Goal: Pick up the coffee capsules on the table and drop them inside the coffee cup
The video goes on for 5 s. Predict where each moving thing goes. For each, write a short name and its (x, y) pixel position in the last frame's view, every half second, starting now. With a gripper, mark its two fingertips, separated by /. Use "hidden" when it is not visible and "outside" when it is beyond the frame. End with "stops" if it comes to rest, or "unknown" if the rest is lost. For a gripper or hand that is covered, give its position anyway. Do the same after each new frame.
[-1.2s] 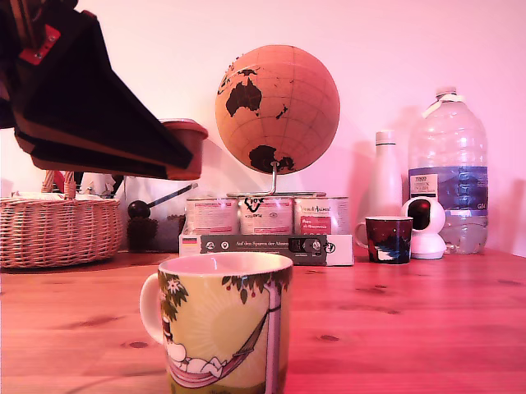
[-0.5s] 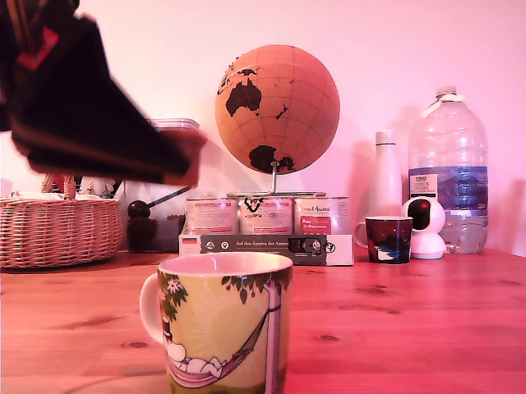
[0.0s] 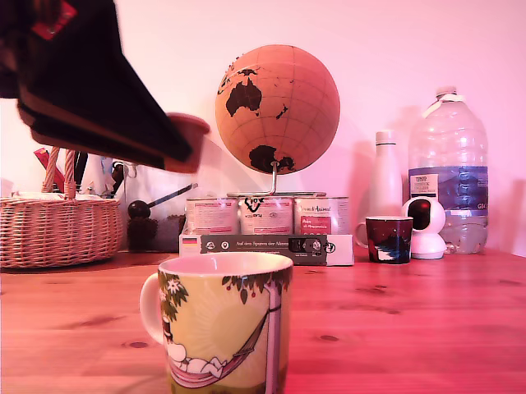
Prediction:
brown coffee capsule: (183, 143) (221, 186) (221, 241) hidden hidden hidden hidden hidden hidden hidden hidden
gripper: (176, 162)/(185, 153) (213, 196)/(224, 191) (208, 268)/(219, 270) (209, 267)/(220, 268) (206, 264)/(233, 267) (214, 243)/(243, 242) (251, 195)/(258, 193) (241, 107)/(241, 106) (205, 125)/(206, 125) (159, 144)/(160, 144) (81, 180)/(81, 180)

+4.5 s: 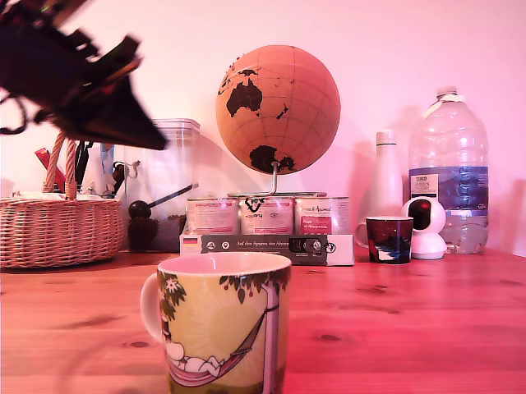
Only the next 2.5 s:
gripper: (159, 144)/(160, 144) (81, 180)/(81, 180) (16, 213)/(16, 213) outside outside unknown

